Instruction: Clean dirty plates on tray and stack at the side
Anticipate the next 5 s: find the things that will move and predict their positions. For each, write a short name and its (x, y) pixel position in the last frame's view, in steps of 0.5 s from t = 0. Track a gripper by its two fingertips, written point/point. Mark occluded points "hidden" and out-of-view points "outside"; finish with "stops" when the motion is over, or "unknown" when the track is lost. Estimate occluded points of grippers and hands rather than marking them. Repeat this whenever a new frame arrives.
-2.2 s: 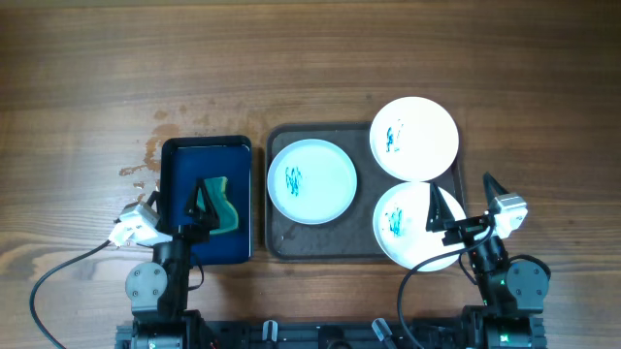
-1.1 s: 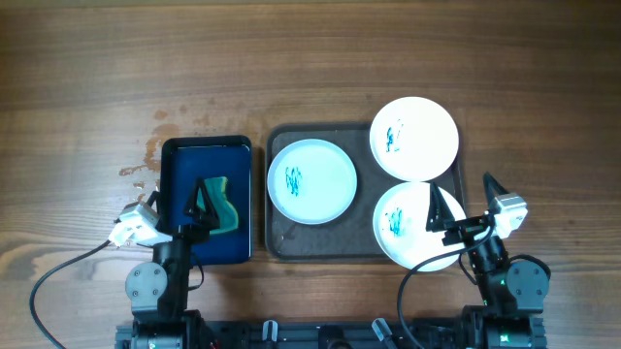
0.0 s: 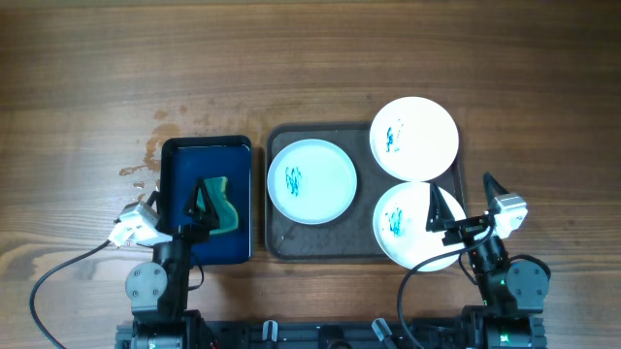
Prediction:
robot's left gripper: (159, 192)/(197, 179) (159, 192)/(197, 179) (184, 177)/(225, 184) (200, 174)/(241, 197) (208, 187)/(244, 196) (204, 169)/(242, 151) (206, 159)/(250, 145) (205, 159)/(249, 146) (205, 160)/(249, 147) (205, 162)/(249, 148) (199, 169)/(244, 155)
robot's right gripper: (433, 184)/(482, 175) (433, 184)/(482, 175) (433, 184)/(482, 175) (433, 184)/(482, 175) (433, 184)/(482, 175) (433, 184)/(482, 175) (433, 184)/(482, 175) (416, 195)/(458, 178) (392, 152)/(421, 150) (378, 143)/(423, 135) (365, 148)/(399, 147)

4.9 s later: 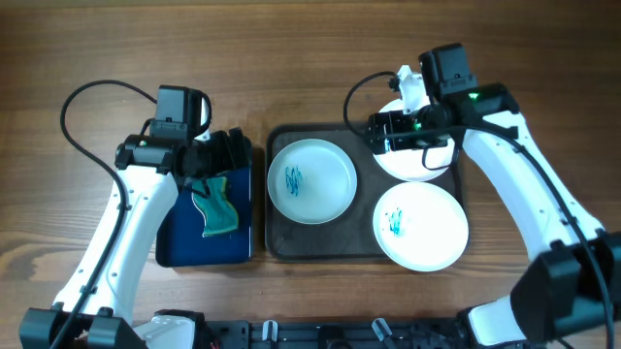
green and yellow sponge: (216, 206) (216, 206) (216, 206) (216, 206) (216, 206) (216, 206) (216, 203) (215, 197) (208, 181) (203, 178) (184, 163)
robot's left gripper: (200, 165)/(245, 152) (198, 170)/(243, 156) (197, 171)/(243, 157) (198, 171)/(243, 157) (201, 172)/(238, 161) (193, 223)/(226, 210) (204, 211)/(225, 203) (215, 202)/(215, 202) (203, 182)/(204, 182) (202, 179)/(202, 179) (180, 160)/(180, 160)
robot's right gripper: (365, 141)/(405, 137) (349, 165)/(376, 167) (356, 179)/(372, 180) (360, 174)/(362, 174) (361, 174)/(361, 174) stops

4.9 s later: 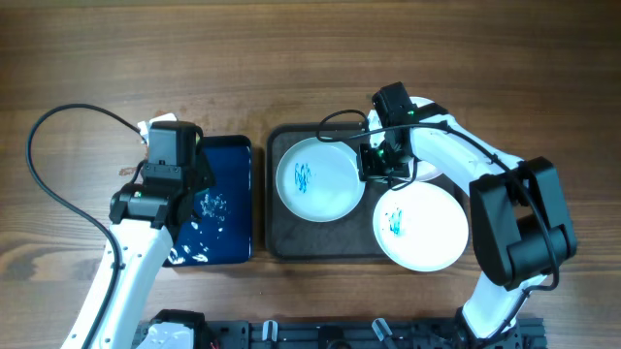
green and yellow sponge: (184, 163) hidden hidden (186, 155) (244, 168) (263, 172) (281, 176) (303, 183) (341, 201) (307, 190) (296, 185)
robot's left gripper: (184, 164)/(184, 164) (175, 155)/(175, 155) (176, 156)/(176, 156) (181, 156)/(181, 156) (242, 166)/(242, 166) (307, 179)/(307, 179) (324, 175)/(324, 175) (288, 178)/(288, 178) (347, 198)/(347, 198) (305, 176)/(305, 176) (284, 195)/(285, 195)

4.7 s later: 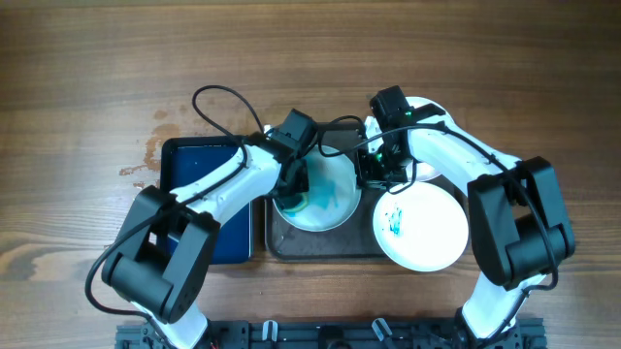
green and yellow sponge: (293, 186) (298, 184) (303, 182) (308, 184) (317, 201) (340, 206) (330, 198) (321, 190) (309, 182) (289, 176) (283, 180)
robot's left gripper: (284, 187)/(284, 187) (322, 197)/(322, 197) (337, 183)/(338, 183) (290, 179)/(291, 179) (319, 198)/(319, 198) (347, 203)/(347, 203) (345, 182)/(345, 182) (328, 182)/(328, 182) (304, 181)/(304, 181) (284, 172)/(284, 172) (278, 176)/(278, 176)

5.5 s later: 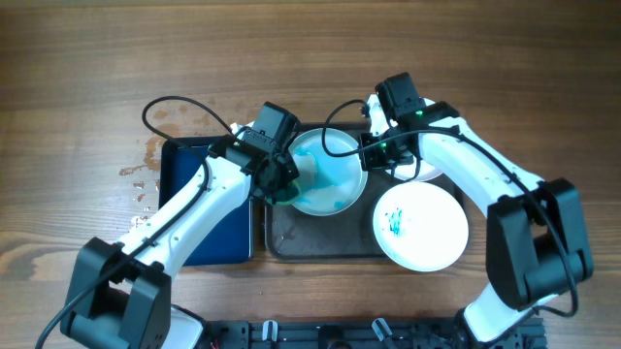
pale blue plate: (323, 172) (327, 165) (327, 165) (327, 164) (329, 152) (357, 156) (355, 162) (314, 173) (268, 174) (231, 170) (214, 163)
green and yellow sponge: (283, 180) (283, 180) (283, 180) (293, 171) (244, 156) (197, 168) (198, 167) (185, 152) (147, 157) (100, 180) (101, 181)
robot's left gripper: (278, 176)/(278, 176) (278, 176)/(278, 176) (278, 176)/(278, 176) (289, 167)/(289, 167) (237, 153)/(237, 153) (186, 163)/(186, 163) (186, 163)/(186, 163) (188, 152)/(188, 152) (106, 161)/(106, 161) (84, 174)/(84, 174) (85, 176)/(85, 176)
robot's right gripper: (365, 160)/(365, 160) (369, 154)/(369, 154) (369, 153)/(369, 153) (369, 153)/(369, 153) (374, 140)/(375, 140) (403, 143)/(404, 143) (397, 152)/(397, 152) (351, 148)/(351, 148) (286, 147)/(287, 147) (257, 142)/(257, 141) (225, 139)/(225, 139)

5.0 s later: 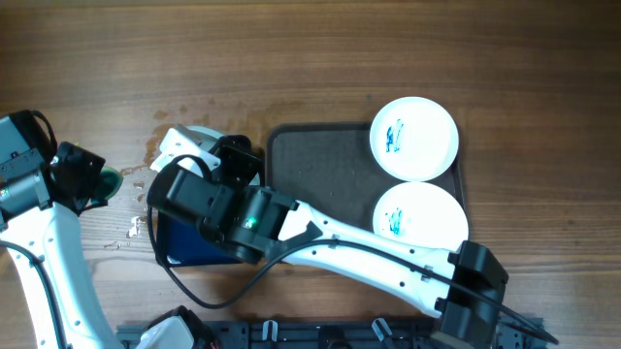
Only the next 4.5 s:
pale blue plate: (214, 163) (205, 161) (204, 159) (250, 144) (307, 126) (335, 123) (400, 107) (543, 92) (537, 122) (532, 129)
green and yellow sponge: (101, 181) (101, 181) (101, 182) (102, 183) (102, 183) (103, 183) (116, 175) (168, 161) (191, 161) (192, 161)
robot's left gripper: (85, 176)/(85, 176) (85, 176)/(85, 176) (85, 176)/(85, 176) (86, 177)/(86, 177) (87, 178)/(87, 178) (87, 178)/(87, 178) (90, 176)/(90, 176) (166, 155)/(166, 155) (185, 155)/(185, 155) (185, 155)/(185, 155)
robot's right gripper: (225, 139)/(225, 139) (202, 136)/(202, 136) (185, 141)/(185, 141) (186, 139)/(186, 138) (235, 119)/(235, 119) (345, 101)/(345, 100) (417, 68)/(417, 68) (613, 112)/(613, 113) (564, 157)/(564, 158) (556, 140)/(571, 157)

